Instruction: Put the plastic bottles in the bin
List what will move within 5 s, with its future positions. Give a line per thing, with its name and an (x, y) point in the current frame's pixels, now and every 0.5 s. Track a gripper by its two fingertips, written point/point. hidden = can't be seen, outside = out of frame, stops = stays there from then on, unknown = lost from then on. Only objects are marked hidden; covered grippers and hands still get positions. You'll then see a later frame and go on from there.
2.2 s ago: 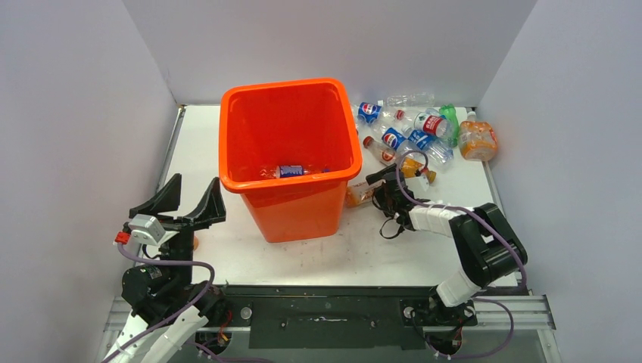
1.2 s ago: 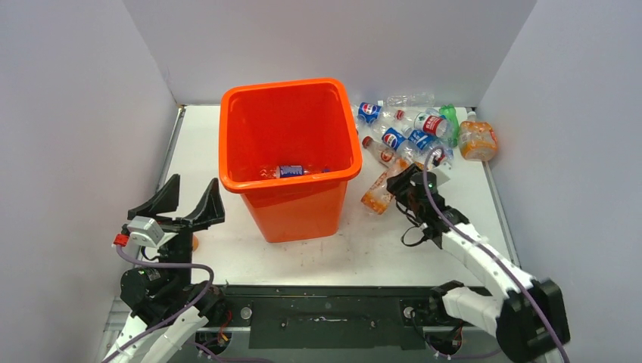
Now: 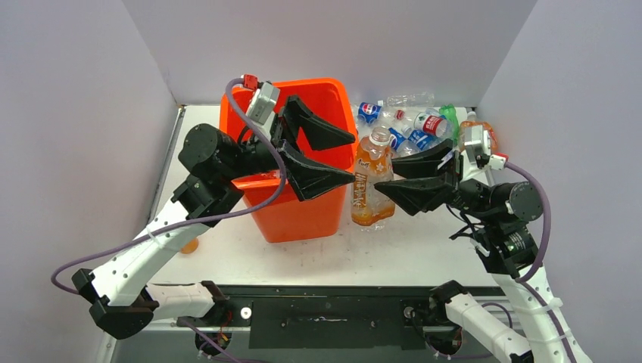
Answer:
orange plastic bin: (291, 156) (291, 156) (291, 156) (291, 156) (291, 156) (291, 156) (291, 156) (291, 156) (291, 156) (289, 154) (278, 139)
large crumpled bottle with orange label: (372, 180) (371, 183) (369, 185) (342, 168) (295, 133) (274, 131) (292, 165) (296, 173) (296, 172) (296, 171) hidden
robot's left gripper: (353, 137)/(353, 173) (376, 118)/(381, 155) (394, 145)/(396, 155) (356, 131)/(359, 143) (245, 74)/(257, 82) (285, 91)/(300, 98) (221, 92)/(263, 102) (175, 157)/(212, 159) (184, 191)/(212, 191) (220, 204)/(247, 212) (221, 213)/(248, 215)
robot's right gripper: (377, 180)/(381, 163) (374, 185)/(379, 167) (371, 187)/(376, 169) (371, 193)/(387, 159) (403, 174)/(429, 154) (415, 183)/(446, 192) (406, 185)/(435, 195) (358, 216)/(380, 213) (328, 228)/(348, 219) (323, 217)/(345, 209) (309, 203)/(332, 196)

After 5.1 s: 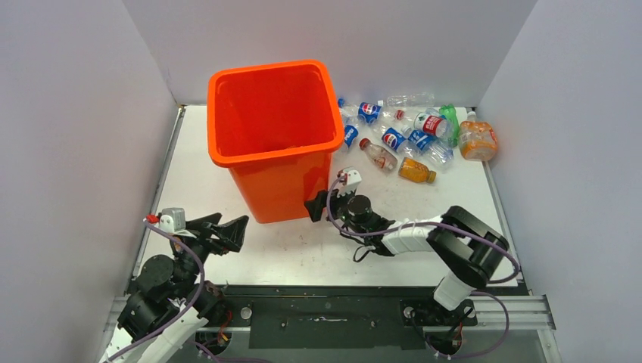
orange plastic bin: (276, 137) (255, 121) (251, 116) (248, 111) stops
robot's left gripper: (220, 213)/(247, 215) (220, 213)/(246, 215) (219, 213)/(246, 215) (226, 208)/(253, 210) (255, 187)/(283, 198) (254, 194)/(280, 205) stops
robot's right gripper: (306, 201)/(329, 194) (288, 186)/(311, 180) (281, 176)/(303, 172) (316, 164)/(341, 162) (393, 173)/(417, 185) (426, 170)/(442, 192) (432, 168)/(437, 192) (428, 161)/(429, 184) (423, 185)/(423, 187) (419, 164)/(431, 185) (408, 165)/(423, 185)

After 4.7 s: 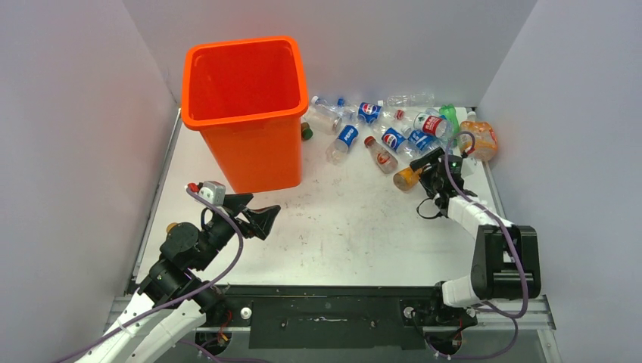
small orange juice bottle: (409, 176) (408, 177) (410, 179) (375, 180) (340, 218) (333, 228) (335, 223) (333, 226) (328, 228) (302, 200) (245, 116)
robot's left gripper: (253, 194)/(279, 205) (252, 194)/(278, 205) (251, 194)/(277, 205) (260, 192)/(283, 206) (305, 180)/(318, 197) (318, 195)/(334, 212) (329, 208)/(340, 221) (333, 207)/(341, 216) (329, 207)/(336, 215) (297, 175)/(307, 184) (230, 94)/(249, 98)
robot's right gripper: (413, 163)/(427, 184) (401, 164)/(418, 183) (405, 176)/(417, 187) (361, 180)/(376, 177) (332, 235)/(342, 218) (323, 245)/(333, 226) (326, 237)/(338, 219) (324, 239)/(336, 221) (309, 251)/(327, 223) (324, 246)/(341, 221) (349, 225)/(372, 214)

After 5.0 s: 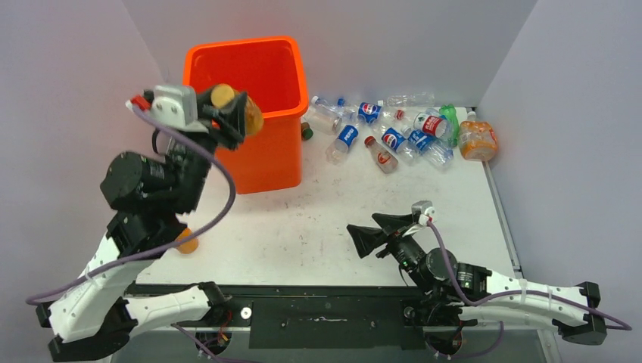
small orange juice bottle: (240, 109) (227, 82) (230, 106) hidden hidden hidden hidden hidden hidden hidden hidden
small clear bottle with red cap: (381, 155) (381, 155) (381, 155) (381, 155) (381, 155) (381, 155) (381, 155) (378, 156) (368, 158) stops
clear Pepsi bottle with round logo: (395, 140) (395, 140) (395, 140) (395, 140) (395, 140) (395, 140) (395, 140) (390, 144) (382, 146) stops
clear bottle with dark blue label: (427, 145) (427, 145) (427, 145) (427, 145) (427, 145) (426, 145) (425, 145) (412, 144) (402, 146) stops
robot's left gripper: (226, 85)/(246, 89) (213, 66)/(228, 62) (208, 88)/(244, 80) (264, 131)/(299, 153) (273, 178)/(301, 201) stops
robot's right gripper: (348, 226)/(372, 214) (337, 232)/(362, 222) (340, 230)/(365, 222) (350, 204)/(382, 203) (414, 165)/(435, 184) (430, 149)/(450, 169) (442, 140)/(459, 159) (419, 150)/(436, 165) (409, 142)/(429, 156) (437, 118)/(458, 134) (414, 133)/(438, 141)

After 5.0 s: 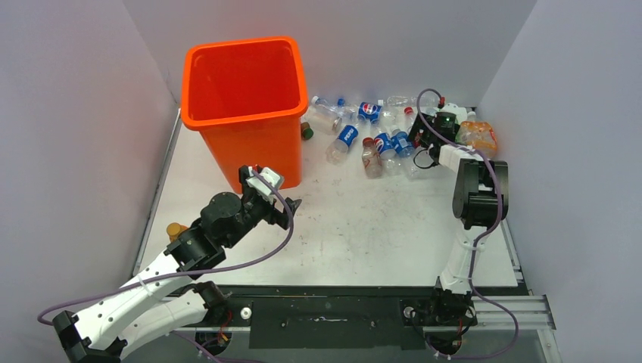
large clear bottle with red cap and red label: (415, 131) (419, 130) (428, 117) (400, 137) (382, 172) (381, 184) (376, 187) (362, 197) (342, 205) (331, 211) (329, 207)
robot's left gripper: (272, 178)/(300, 199) (272, 178)/(300, 199) (267, 176)/(296, 197) (278, 179)/(303, 207) (314, 153)/(331, 181) (354, 156)/(363, 185) (371, 170)/(377, 190) (369, 178)/(376, 200) (336, 142)/(357, 174) (337, 160)/(356, 182) (335, 164)/(350, 182)
robot's right gripper: (413, 134)/(438, 142) (413, 141)/(432, 146) (420, 127)/(436, 133) (390, 159)/(406, 155) (380, 203)/(386, 188) (382, 214)/(386, 196) (371, 216)/(375, 199) (350, 223)/(355, 206) (332, 230)/(338, 213) (322, 236)/(330, 218) (323, 231)/(333, 214)

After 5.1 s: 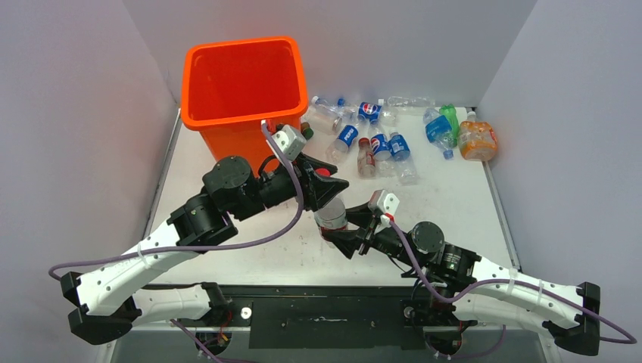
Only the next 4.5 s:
large clear bottle with red cap and red label: (329, 207) (318, 194) (275, 116) (264, 62) hidden hidden hidden hidden hidden hidden
robot's left gripper: (337, 169)/(347, 180) (327, 163)/(337, 172) (226, 53)/(244, 57) (266, 32)/(280, 34) (264, 56)/(301, 61) (246, 105)/(291, 123) (287, 202)/(308, 233) (294, 207)/(314, 237) stops
robot's right gripper: (324, 230)/(333, 213) (320, 237)/(338, 207) (359, 217)/(379, 191) (369, 198)/(399, 194) (383, 198)/(414, 201) (380, 195)/(412, 199) (401, 168)/(427, 181) (402, 155)/(426, 167) (395, 157)/(420, 167) (398, 161)/(411, 166)

